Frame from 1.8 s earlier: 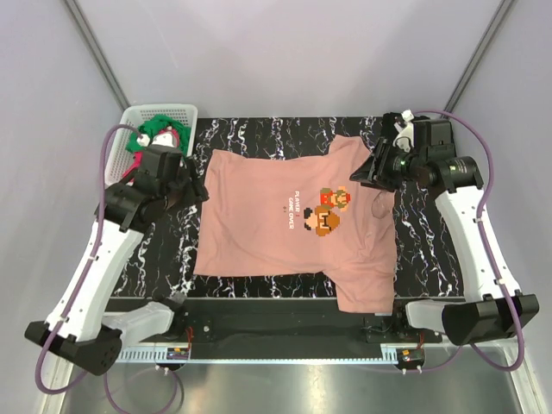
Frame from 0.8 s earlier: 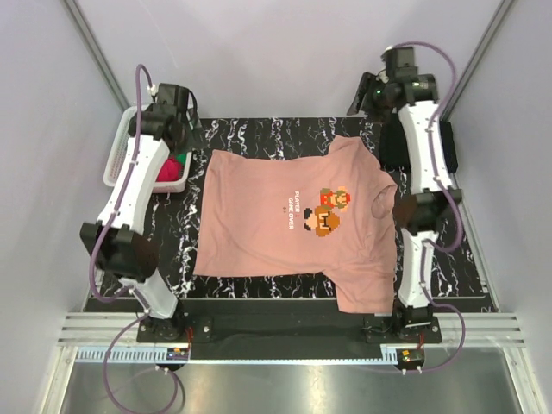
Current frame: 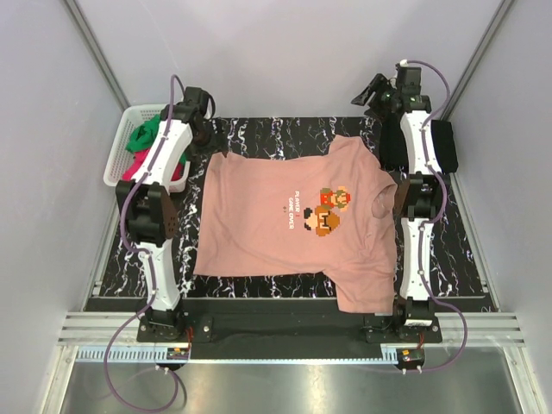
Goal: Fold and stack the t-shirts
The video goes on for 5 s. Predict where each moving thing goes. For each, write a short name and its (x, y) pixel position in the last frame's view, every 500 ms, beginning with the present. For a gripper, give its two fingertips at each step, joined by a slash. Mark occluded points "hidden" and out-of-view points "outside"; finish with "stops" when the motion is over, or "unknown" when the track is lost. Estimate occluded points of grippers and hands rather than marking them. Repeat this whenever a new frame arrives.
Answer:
robot's left gripper: (203, 161)/(225, 155) (213, 162)/(233, 155) (216, 170)/(235, 163) (217, 172)/(236, 166) (218, 173)/(237, 168) (218, 175)/(237, 170) (219, 175)/(237, 170) (216, 177)/(235, 172) (210, 161)/(228, 155) (215, 158)/(232, 150) (217, 160)/(231, 152)
robot's right gripper: (353, 103)/(365, 113) (352, 112)/(360, 124) (348, 121)/(356, 133) (352, 129)/(363, 141) (358, 130)/(369, 142) (354, 132)/(365, 143) (347, 136)/(354, 142) (350, 141)/(350, 141) (349, 146)/(349, 146) (345, 149)/(345, 149) (344, 146)/(344, 146)

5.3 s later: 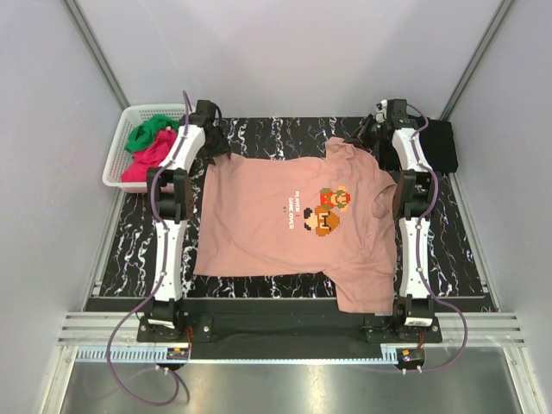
robot's left gripper: (215, 163)/(228, 157) (224, 165)/(238, 160) (225, 164)/(225, 164) (218, 163)/(218, 163) (217, 159)/(217, 159) (214, 157)/(214, 157) (212, 160)/(212, 160) (213, 163)/(213, 163) (213, 173)/(213, 173) stops
robot's right gripper: (344, 144)/(344, 144) (343, 144)/(343, 144) (342, 144)/(342, 144) (344, 140)/(344, 140) (347, 136)/(347, 136) (350, 126)/(350, 126) (353, 123)/(353, 123) (354, 127)/(354, 127) (355, 133)/(355, 133) (357, 141)/(357, 141) (357, 147)/(357, 147)

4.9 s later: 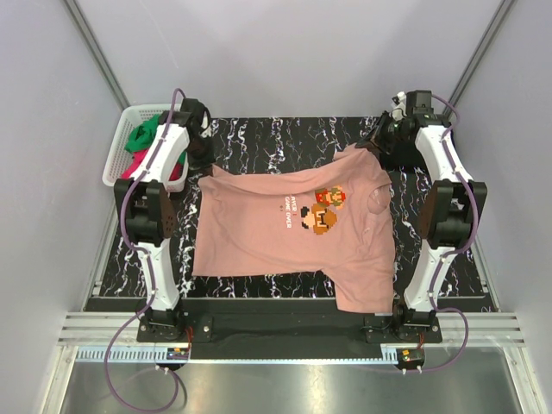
robot's left gripper: (211, 176)/(211, 176) (211, 178)/(211, 178) (210, 176)/(210, 176) (210, 175)/(210, 175) (210, 174)/(210, 174) (210, 172)/(210, 172) (211, 164)/(211, 164) (213, 168)/(213, 168) (208, 162)/(208, 162) (207, 181)/(207, 181) (208, 191)/(208, 191)
robot's right gripper: (357, 147)/(357, 147) (358, 147)/(358, 147) (359, 149)/(359, 149) (359, 147)/(359, 147) (359, 147)/(359, 147) (359, 146)/(359, 146) (359, 142)/(359, 142) (359, 144)/(359, 144) (358, 135)/(358, 135) (360, 154)/(360, 154) (360, 169)/(360, 169)

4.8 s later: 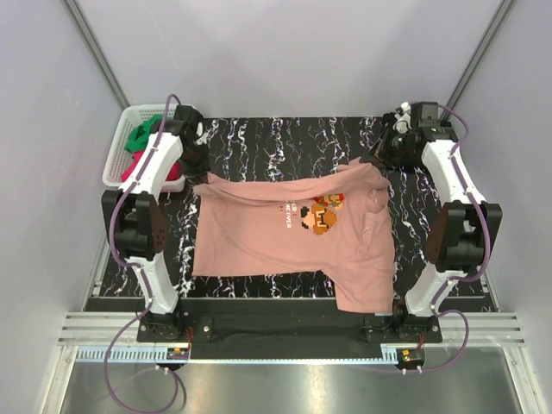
robot's left gripper: (206, 183)/(206, 183) (211, 204)/(211, 204) (213, 209)/(213, 209) (212, 210)/(212, 210) (212, 212)/(212, 212) (208, 215)/(213, 215) (201, 200)/(214, 198) (207, 188)/(222, 185) (209, 201)/(226, 199) (216, 209)/(233, 207) (214, 204)/(231, 202)
robot's right gripper: (361, 161)/(361, 161) (359, 174)/(359, 174) (359, 181)/(359, 181) (358, 191)/(358, 191) (358, 203)/(358, 203) (358, 211)/(358, 211) (361, 196)/(364, 198) (357, 176)/(360, 179) (341, 194)/(345, 196) (347, 203)/(351, 205) (351, 199)/(355, 201)

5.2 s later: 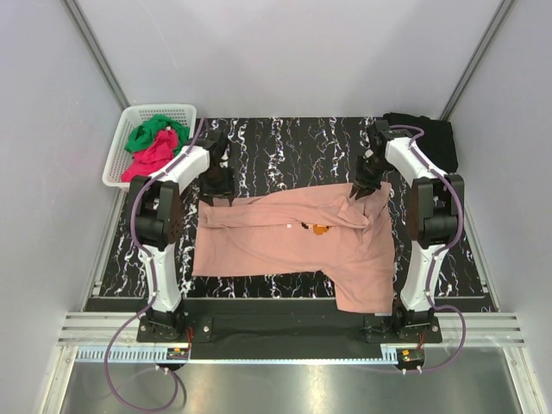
robot's left gripper: (213, 205)/(230, 204) (212, 209)/(228, 208) (207, 212)/(224, 210) (201, 199)/(219, 196) (200, 213)/(218, 210) (201, 219)/(219, 216) (201, 221)/(219, 218) (201, 224)/(219, 221) (202, 215)/(219, 211) (201, 215)/(218, 212) (205, 209)/(221, 206)
robot's right gripper: (351, 197)/(355, 198) (352, 204)/(356, 205) (350, 203)/(354, 205) (350, 191)/(357, 194) (350, 206)/(359, 210) (351, 209)/(360, 212) (355, 210)/(364, 213) (354, 212)/(363, 215) (359, 213)/(359, 213) (366, 200)/(366, 200) (366, 200)/(366, 200)

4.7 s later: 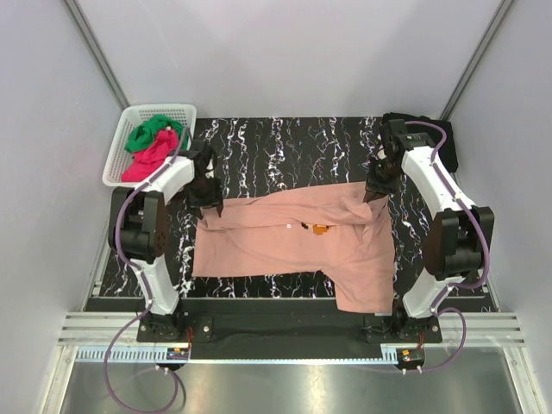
pink t-shirt with pixel-art print: (301, 238) (301, 238) (301, 238) (297, 237) (296, 231) (297, 228) (297, 221) stops
robot's left gripper: (202, 218)/(219, 215) (203, 209)/(220, 206) (208, 218)/(208, 218) (195, 189)/(195, 189) (183, 184)/(183, 184) (183, 186)/(183, 186) (186, 167)/(186, 167) (189, 162)/(189, 162) (186, 157)/(186, 157) (191, 157)/(191, 157) (192, 192)/(192, 192)
robot's right gripper: (366, 201)/(366, 201) (365, 201)/(365, 201) (365, 204)/(365, 204) (372, 199)/(372, 199) (390, 171)/(390, 171) (397, 168)/(397, 168) (397, 149)/(397, 149) (398, 139)/(398, 139) (400, 137)/(400, 137) (399, 136)/(399, 136) (397, 166)/(397, 166)

